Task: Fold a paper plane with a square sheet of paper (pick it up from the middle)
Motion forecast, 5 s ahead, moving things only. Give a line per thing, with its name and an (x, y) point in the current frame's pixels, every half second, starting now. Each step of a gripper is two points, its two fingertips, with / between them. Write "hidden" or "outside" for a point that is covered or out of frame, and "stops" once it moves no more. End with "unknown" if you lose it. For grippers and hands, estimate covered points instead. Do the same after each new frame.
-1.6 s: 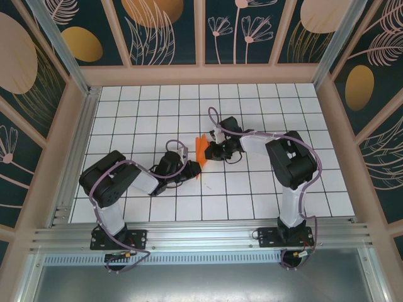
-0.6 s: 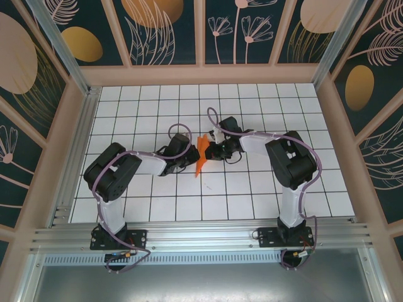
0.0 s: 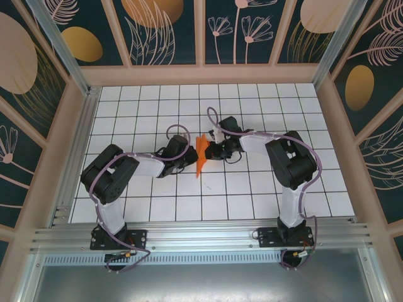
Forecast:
robot's left gripper: (195, 155)/(196, 155) (196, 156)/(196, 156) (196, 156)/(196, 156) (196, 157)/(197, 156) (196, 168)/(199, 166) (193, 169)/(196, 167) (193, 169)/(197, 167) (196, 172)/(202, 170) (195, 172)/(199, 171) (196, 172)/(197, 172) (193, 176)/(194, 176)
robot's right gripper: (205, 157)/(206, 157) (205, 157)/(206, 157) (204, 156)/(205, 156) (204, 156)/(205, 156) (201, 158)/(202, 158) (198, 156)/(202, 156) (197, 155)/(200, 156) (198, 156)/(201, 156) (198, 155)/(200, 155) (197, 153)/(201, 154) (200, 150)/(208, 152)

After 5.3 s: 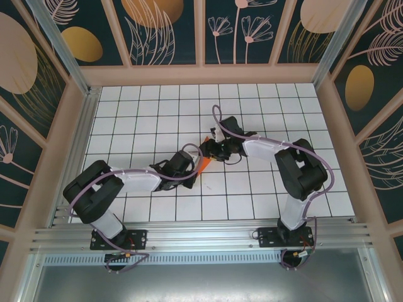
orange folded paper: (205, 155) (207, 156) (205, 157) (206, 159) (207, 162) (206, 161) (207, 161) (208, 162) (210, 162) (212, 163) (209, 156)
robot's left gripper: (193, 176)/(194, 176) (193, 175)/(194, 176) (190, 174)/(196, 176) (192, 175)/(194, 175) (191, 174)/(192, 174) (191, 174)/(191, 174) (191, 174)/(192, 174) (190, 173)/(194, 175) (188, 164)/(197, 166) (194, 168)/(201, 167) (193, 169)/(200, 170)
robot's right gripper: (199, 154)/(207, 157) (200, 158)/(204, 160) (201, 159)/(203, 159) (204, 160)/(205, 160) (201, 157)/(206, 160) (199, 160)/(202, 162) (202, 156)/(204, 158) (205, 156)/(205, 156) (205, 158)/(206, 159) (207, 159)/(208, 160) (205, 155)/(206, 156)

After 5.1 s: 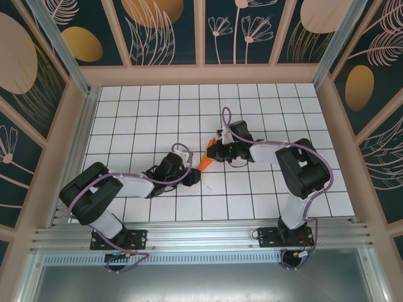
robot's left gripper: (193, 172)/(200, 173) (195, 171)/(197, 172) (196, 172)/(196, 172) (193, 170)/(202, 174) (195, 162)/(202, 162) (201, 168)/(205, 168) (203, 169)/(207, 170) (204, 171)/(208, 172) (205, 172)/(206, 172) stops
robot's right gripper: (205, 155)/(206, 156) (205, 155)/(206, 156) (205, 155)/(206, 156) (206, 155)/(207, 155) (206, 157)/(206, 158) (206, 161)/(206, 161) (207, 161)/(208, 162) (207, 162)/(208, 162) (207, 162)/(208, 162) (207, 161)/(210, 162) (219, 146)/(220, 146)

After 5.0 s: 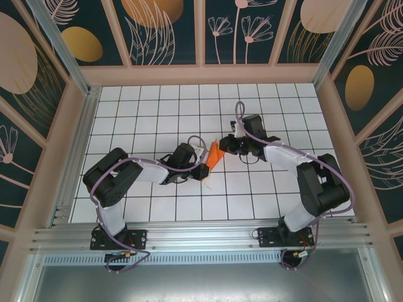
robot's left gripper: (208, 171)/(208, 171) (208, 171)/(208, 171) (208, 171)/(209, 171) (207, 171)/(208, 171) (207, 173)/(208, 173) (207, 175)/(209, 176) (209, 179)/(210, 179) (206, 188)/(208, 188) (210, 171)/(210, 171) (207, 176)/(207, 176) (202, 185)/(202, 185)
robot's right gripper: (219, 146)/(220, 146) (211, 161)/(211, 161) stops

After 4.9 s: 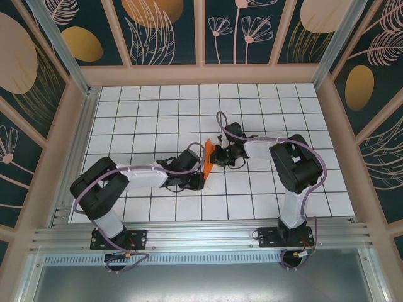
robot's left gripper: (202, 185)/(203, 185) (206, 171)/(206, 171) (204, 175)/(205, 175) (204, 175)/(205, 175) (204, 175)/(205, 175) (204, 175)/(205, 175) (205, 176)/(205, 176) (200, 175)/(201, 174) (202, 177)/(202, 176) (206, 174)/(206, 174) (205, 176)/(206, 175)
robot's right gripper: (211, 163)/(211, 163) (211, 163)/(211, 163) (211, 162)/(211, 163) (210, 155)/(211, 155) (204, 160)/(205, 160) (201, 161)/(202, 162) (200, 156)/(201, 156) (203, 157)/(203, 158) (204, 164)/(205, 164) (204, 164)/(204, 164) (206, 161)/(206, 161)

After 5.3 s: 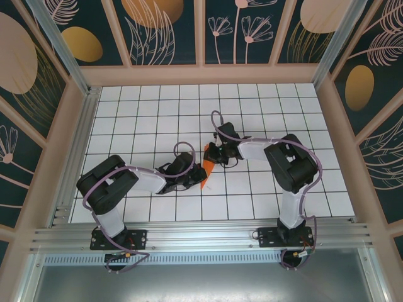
robot's left gripper: (205, 176)/(206, 176) (205, 176)/(205, 176) (205, 176)/(206, 176) (205, 176)/(206, 176) (205, 176)/(206, 176) (205, 176)/(206, 176) (205, 177)/(205, 176) (205, 178)/(207, 177) (192, 166)/(207, 164) (200, 166)/(214, 168) (201, 167)/(204, 168)
robot's right gripper: (205, 158)/(206, 158) (207, 145)/(207, 145) (209, 133)/(210, 134) (201, 155)/(201, 155) (201, 157)/(201, 157) (202, 153)/(202, 154) (203, 146)/(203, 147) (212, 136)/(218, 138) (227, 142)/(245, 149) (241, 149)/(257, 161) (240, 148)/(256, 160)

